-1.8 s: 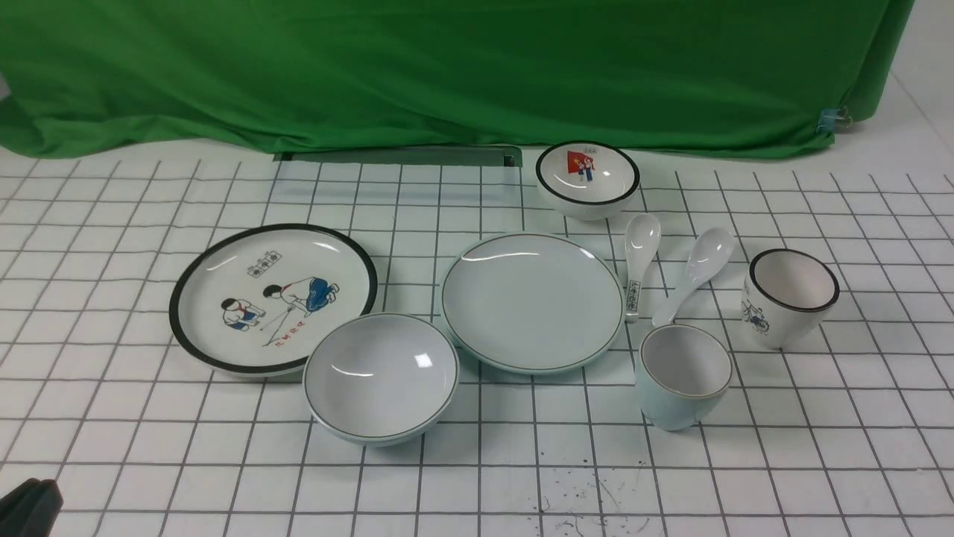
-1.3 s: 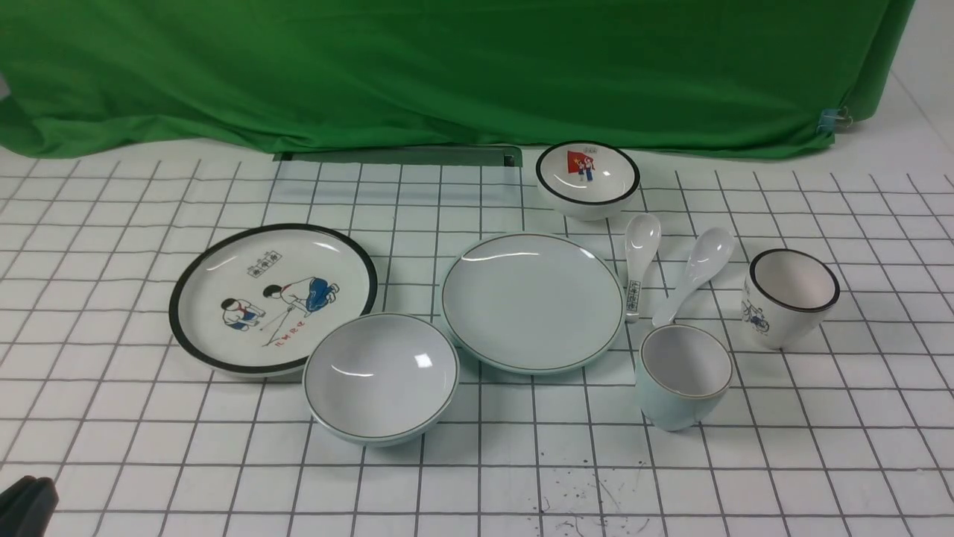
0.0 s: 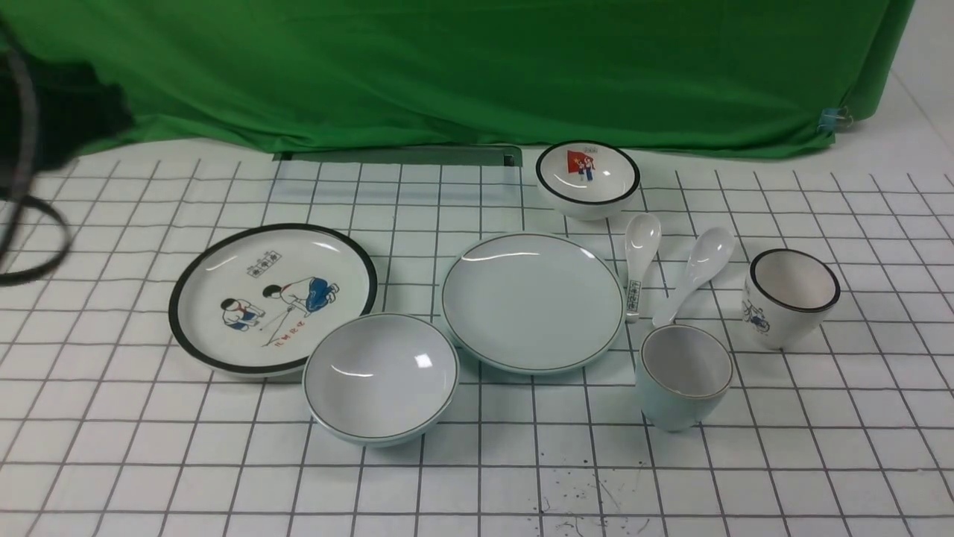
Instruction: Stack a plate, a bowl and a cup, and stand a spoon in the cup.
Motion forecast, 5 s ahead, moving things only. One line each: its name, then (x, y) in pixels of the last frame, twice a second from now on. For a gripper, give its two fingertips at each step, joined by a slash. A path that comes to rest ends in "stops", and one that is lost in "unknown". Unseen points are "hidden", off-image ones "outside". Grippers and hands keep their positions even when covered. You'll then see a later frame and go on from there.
pale blue bowl: (382, 379) (382, 379) (382, 383) (408, 370) (471, 323) (534, 276) stops
pale blue cup: (684, 376) (684, 376) (684, 376) (684, 376) (684, 376) (684, 376) (684, 376) (684, 376) (686, 361) (535, 236) (534, 273)
robot's left gripper: (101, 95)/(101, 95) (325, 348)/(333, 349) (300, 368)/(356, 379) (311, 375)/(347, 381) (422, 271)/(423, 272) (484, 257)/(486, 257) (461, 260)/(490, 268) (348, 11)/(376, 20) (74, 338)/(78, 340) (120, 432)/(123, 433) (130, 418)/(133, 419)
robot's right gripper: outside (836, 431)/(837, 430) (798, 440)/(799, 439) (794, 439)/(795, 438) (791, 435)/(792, 434) (790, 436)/(792, 434) (785, 432)/(791, 429) (705, 343)/(742, 327) (710, 332)/(716, 329) (564, 203)/(570, 200) (557, 237)/(567, 232)

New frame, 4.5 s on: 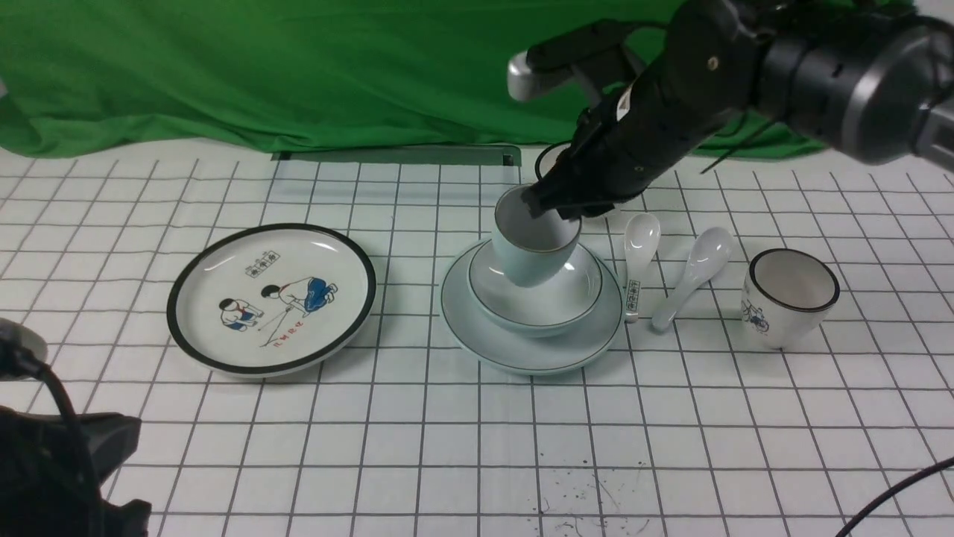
pale blue cup: (535, 236) (534, 273) stops
plain white spoon: (696, 273) (696, 273) (696, 273) (696, 273) (696, 273) (696, 273) (699, 278) (706, 256) (625, 152) (564, 164) (524, 204)
robot's left gripper: (120, 432)/(123, 433) (130, 418)/(133, 419) (131, 408)/(134, 409) (130, 401)/(133, 402) stops
robot's right gripper: (564, 203)/(570, 200) (557, 237)/(567, 232) (591, 198)/(622, 184) (688, 283)/(716, 269) (681, 288)/(707, 274) (679, 304)/(683, 276) (682, 320)/(677, 280) (667, 278)/(666, 271) (618, 105)/(623, 99) (509, 133)/(514, 127) (497, 171)/(512, 156)

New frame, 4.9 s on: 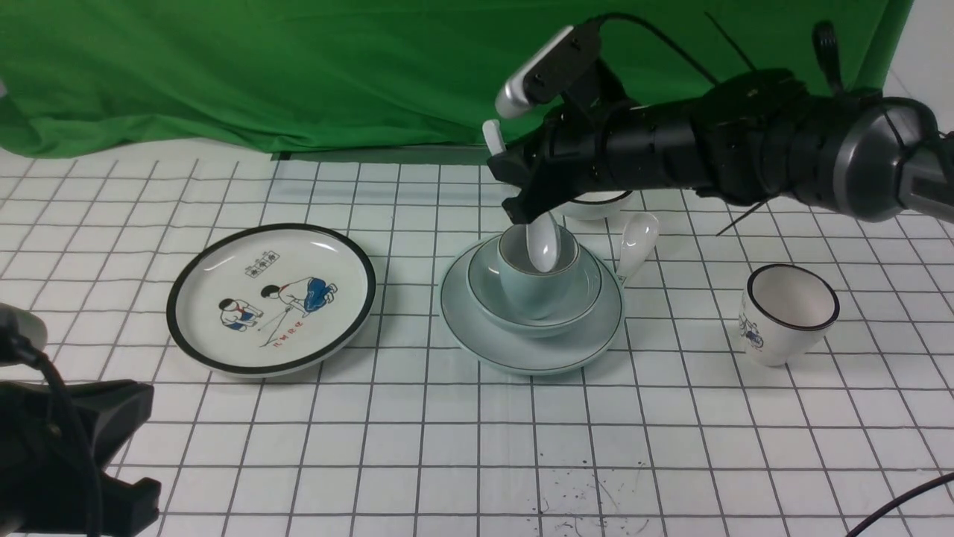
plain white spoon: (525, 201) (520, 216) (517, 225) stops
robot's left gripper: (135, 398)/(138, 399) (135, 398)/(138, 399) (135, 397)/(138, 398) (135, 397)/(138, 398) (135, 397)/(138, 398) (140, 383)/(143, 384) (141, 382)/(144, 384) (87, 418)/(91, 419) (37, 482)/(41, 482) (56, 492)/(59, 492) (59, 492)/(62, 493)
robot's right gripper: (500, 165)/(508, 157) (543, 129)/(551, 120) (900, 164)/(902, 163) (911, 436)/(915, 433) (923, 507)/(924, 506) outside outside outside outside outside outside

